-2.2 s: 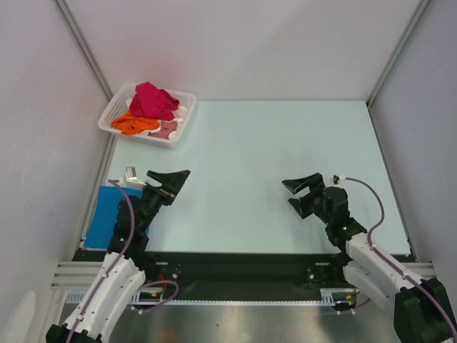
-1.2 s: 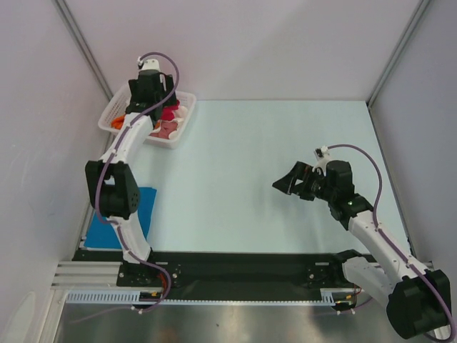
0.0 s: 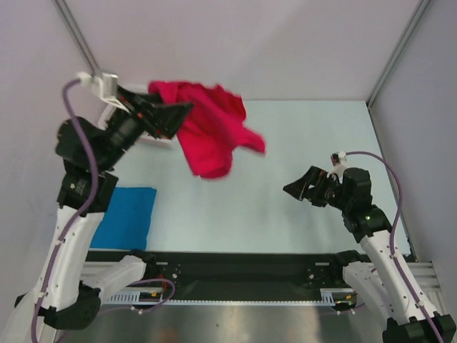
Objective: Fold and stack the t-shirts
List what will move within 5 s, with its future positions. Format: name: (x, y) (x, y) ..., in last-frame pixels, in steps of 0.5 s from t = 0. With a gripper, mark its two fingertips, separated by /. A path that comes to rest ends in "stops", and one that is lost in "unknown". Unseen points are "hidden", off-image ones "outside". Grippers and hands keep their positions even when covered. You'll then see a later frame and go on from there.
red t-shirt: (210, 125) (226, 217) (226, 217) (226, 217) (226, 217) (229, 196) (226, 166) (214, 177) (218, 183) (261, 170) (264, 168)
robot's left gripper: (176, 93)/(193, 99) (173, 185)/(192, 187) (205, 204)/(219, 206) (231, 183)/(243, 191) (232, 188)/(235, 191) (225, 158)/(225, 158) (157, 114)/(157, 114) (122, 113)/(122, 113) (180, 92)/(180, 92) (249, 113)/(249, 113) (220, 124)/(238, 130)
robot's right gripper: (285, 188)/(300, 192) (284, 199)/(296, 202) (261, 214)/(272, 217) (260, 225)/(269, 226) (259, 225)/(266, 226) (264, 208)/(264, 208) (307, 156)/(307, 156) (316, 161)/(316, 161) (305, 186)/(305, 186) (334, 182)/(334, 182) (350, 178)/(352, 180)

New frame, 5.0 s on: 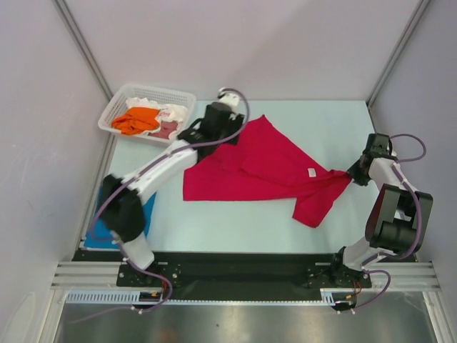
robot's left gripper: (216, 127)/(234, 133) (176, 188)/(188, 184) (182, 201)/(186, 196) (183, 199)/(188, 193) (181, 195)/(181, 195) (186, 195)/(186, 195) (186, 196)/(189, 193) (182, 203)/(187, 199) stops
robot's right gripper: (350, 177)/(354, 181) (318, 170)/(341, 181) (305, 185)/(329, 194) (301, 189)/(324, 198) (307, 194)/(327, 206) (302, 205)/(311, 212) (300, 207)/(306, 211) (300, 205)/(307, 209) (300, 204)/(308, 210) (299, 204)/(308, 209) (299, 205)/(305, 208)

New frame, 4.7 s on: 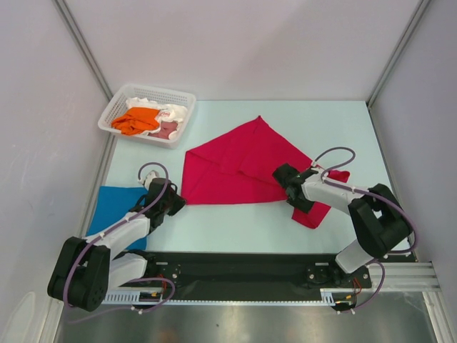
red t-shirt: (262, 170) (262, 170) (262, 170) (255, 164) (278, 150) (272, 149) (267, 134) (258, 191) (286, 211) (275, 195) (280, 190)
robot's left gripper: (184, 200)/(184, 200) (184, 201)/(184, 201) (184, 200)/(184, 200) (182, 181)/(182, 181) (172, 103)/(172, 103) (134, 56)/(134, 56) (109, 71)/(109, 71) (52, 106)/(52, 106) (144, 96)/(144, 96) (203, 116)/(203, 116) (214, 110)/(214, 110)
robot's right gripper: (299, 204)/(306, 208) (301, 205)/(304, 207) (304, 204)/(304, 204) (360, 164)/(360, 164) (441, 101)/(441, 101) (452, 55)/(452, 55) outside outside (421, 72)/(421, 72) (366, 109)/(366, 109) (357, 109)/(357, 109)

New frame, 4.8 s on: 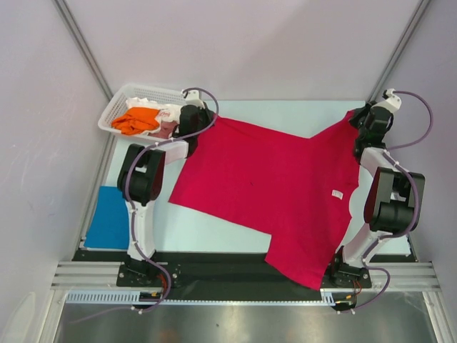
red t-shirt: (281, 189) (280, 190) (278, 192) (276, 197) (276, 200) stops
robot's left gripper: (212, 112)/(212, 112) (211, 109)/(211, 109) (213, 117)/(213, 117) (209, 126)/(209, 126) (208, 129)/(208, 129) (202, 127)/(202, 127) (201, 133)/(201, 133) (199, 136)/(199, 136) (198, 139)/(198, 139) stops
robot's right gripper: (357, 110)/(357, 110) (358, 114)/(358, 114) (357, 131)/(357, 131) (352, 155)/(352, 155) (350, 172)/(350, 172) (350, 180)/(350, 180) (349, 188)/(349, 188) (352, 195)/(352, 195) (353, 199)/(353, 199) stops

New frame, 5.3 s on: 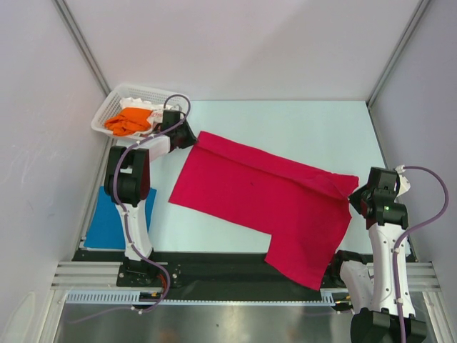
red t-shirt: (275, 202) (275, 202) (275, 202) (275, 202) (275, 202) (275, 202) (275, 202) (276, 200) (281, 194) (288, 186) (290, 184)
robot's left gripper: (196, 142)/(197, 142) (194, 144)/(197, 142) (196, 142)/(200, 140) (212, 136)/(216, 135) (223, 136)/(225, 135) (218, 139)/(221, 137) (217, 140)/(219, 138) (215, 139)/(218, 137) (215, 136)/(218, 133) (218, 125)/(221, 122) (213, 128)/(217, 124)
robot's right gripper: (354, 200)/(354, 200) (354, 200)/(354, 200) (352, 201)/(353, 202) (345, 192)/(354, 205) (351, 179)/(360, 191) (355, 179)/(358, 182) (358, 184)/(358, 184) (360, 184)/(360, 184) (361, 173)/(361, 173) (362, 154)/(362, 154) (361, 148)/(372, 160)

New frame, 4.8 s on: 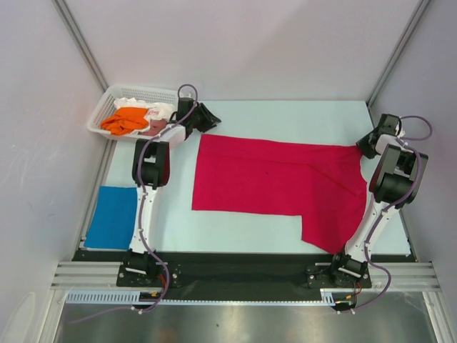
robot's left gripper: (216, 125)/(220, 121) (212, 129)/(217, 126) (202, 152)/(209, 150) (198, 153)/(204, 151) (201, 152)/(205, 151) (204, 149)/(204, 149) (201, 147)/(201, 147) (200, 153)/(200, 153) (201, 155)/(201, 155) (204, 154)/(204, 154) (206, 152)/(206, 152)
robot's right gripper: (360, 148)/(364, 154) (366, 139)/(382, 154) (310, 159)/(328, 169) (310, 167)/(328, 176) (312, 166)/(330, 176) (314, 165)/(332, 175) (316, 166)/(333, 176) (319, 161)/(335, 171) (324, 161)/(332, 166) (349, 158)/(359, 168) (325, 154)/(334, 158)

